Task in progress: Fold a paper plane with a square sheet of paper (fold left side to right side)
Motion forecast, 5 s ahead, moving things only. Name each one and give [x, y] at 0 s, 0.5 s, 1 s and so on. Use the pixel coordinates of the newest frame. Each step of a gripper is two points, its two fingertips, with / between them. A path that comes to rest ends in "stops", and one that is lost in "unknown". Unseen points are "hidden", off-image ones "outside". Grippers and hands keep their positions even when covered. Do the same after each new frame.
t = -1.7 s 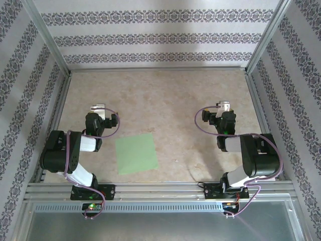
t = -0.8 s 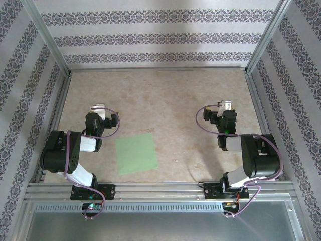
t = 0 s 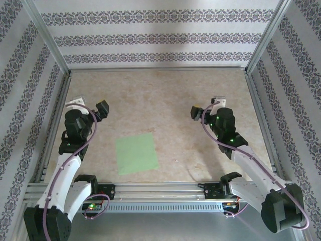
green square paper sheet: [137, 153] [140, 151] [143, 148] [152, 134] [156, 126] [157, 123] [157, 123] [157, 123] [157, 123] [160, 120] [175, 107]
robot's left gripper: [86, 106]/[104, 101] [114, 145]/[125, 137] [133, 151]/[147, 146] [141, 138]/[155, 134] [149, 124]/[163, 121] [147, 124]/[159, 120] [145, 131]/[155, 127] [146, 130]/[155, 127] [147, 129]/[155, 127] [140, 120]/[149, 117] [124, 102]/[132, 98]
robot's right gripper: [195, 106]/[212, 107] [169, 120]/[184, 117] [166, 119]/[183, 116] [175, 118]/[193, 117] [188, 120]/[204, 121] [172, 110]/[188, 109] [161, 110]/[176, 107] [158, 115]/[173, 111] [157, 117]/[167, 114] [158, 118]/[162, 117] [169, 101]/[171, 102]

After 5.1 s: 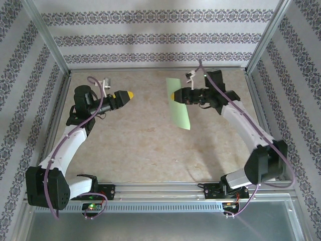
green square paper sheet: [178, 103] [171, 100] [164, 98] [163, 105] [158, 125] [155, 129] [157, 129] [159, 128] [162, 129] [167, 132] [174, 134]
robot's left gripper: [127, 97]/[133, 95] [146, 91]/[146, 93] [154, 93]/[154, 93] [150, 102]/[150, 103] [146, 126]/[146, 126] [143, 128]/[143, 128] [142, 127]/[143, 127] [145, 124]/[150, 122] [154, 123]/[160, 121] [155, 122]/[158, 121] [156, 125]/[159, 124]
robot's right gripper: [171, 98]/[173, 98] [166, 94]/[166, 93] [168, 89]/[169, 89] [179, 91]/[190, 91] [177, 112]/[184, 114] [169, 124]/[169, 124] [166, 128]/[166, 128] [164, 128]/[167, 129] [164, 127]/[167, 129] [167, 117]/[171, 119] [174, 125]/[179, 128]

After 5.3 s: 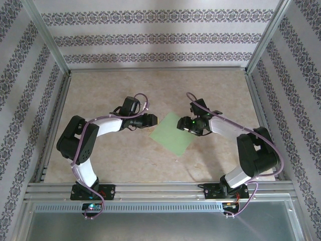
green square paper sheet: [175, 134] [175, 134] [175, 134] [171, 133] [169, 131] [176, 117] [172, 112] [162, 113] [158, 116] [157, 122] [156, 128]
robot's left gripper: [153, 124]/[158, 123] [158, 128]/[164, 128] [159, 132]/[164, 131] [158, 132]/[164, 132] [158, 132]/[163, 132] [138, 108]/[144, 106] [142, 102]/[145, 105] [148, 101]/[148, 104] [151, 105]/[151, 105] [148, 109]/[148, 109] [145, 129]/[145, 129]
robot's right gripper: [180, 128]/[190, 131] [183, 126]/[200, 130] [180, 127]/[197, 130] [171, 130]/[186, 132] [173, 130]/[179, 130] [175, 114]/[177, 115] [169, 107]/[170, 107] [161, 112]/[161, 112] [161, 113]/[163, 113] [174, 105]/[183, 104] [171, 118]/[177, 120]

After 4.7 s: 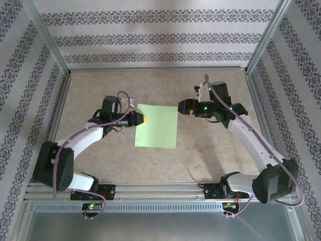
green square paper sheet: [156, 126] [156, 129] [155, 131] [156, 133] [158, 133] [161, 133] stops
robot's left gripper: [146, 119]/[146, 119] [145, 128]/[145, 128] [145, 126]/[145, 126] [145, 126]/[150, 123] [152, 122]/[158, 119] [156, 123]/[162, 120] [156, 122]/[163, 119] [156, 123]/[162, 120] [156, 122]/[163, 118] [156, 121]/[163, 118] [151, 115]/[159, 112]
robot's right gripper: [178, 108]/[188, 110] [167, 123]/[170, 124] [169, 130]/[169, 130] [168, 130]/[170, 131] [168, 130]/[170, 131] [168, 130]/[170, 130] [168, 129]/[169, 130] [167, 127]/[169, 127] [169, 121]/[175, 124] [164, 127]/[166, 129] [166, 128]/[166, 128]

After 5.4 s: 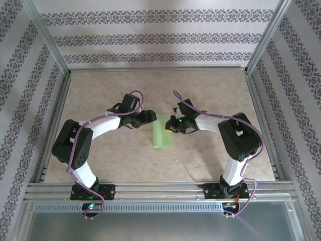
robot's left gripper: [147, 123]/[156, 119] [152, 127]/[159, 125] [152, 129]/[159, 127] stops
robot's right gripper: [166, 129]/[166, 129] [165, 128]/[165, 128] [165, 129]/[166, 129] [174, 121]/[179, 123] [179, 122]/[184, 125] [179, 123]/[184, 125] [179, 123]/[184, 125] [179, 123]/[183, 125] [176, 127]/[177, 128] [167, 132]/[168, 132] [167, 132]/[167, 132]

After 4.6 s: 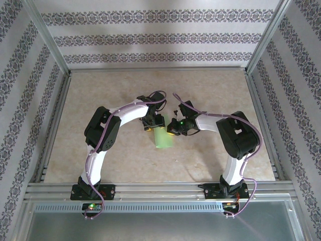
robot's left gripper: [151, 130]/[161, 128] [151, 129]/[161, 128] [146, 115]/[158, 113] [159, 129]/[162, 128] [159, 132]/[161, 131] [153, 132]/[155, 132] [147, 131]/[149, 130] [158, 132]/[160, 131] stops
robot's right gripper: [167, 132]/[167, 132] [167, 132]/[167, 132] [167, 132]/[167, 132] [167, 132]/[167, 132] [168, 132]/[168, 132] [168, 132]/[168, 133] [168, 132]/[168, 133] [167, 133]/[168, 133] [167, 132]/[167, 132] [159, 124]/[160, 124] [159, 124]/[159, 124]

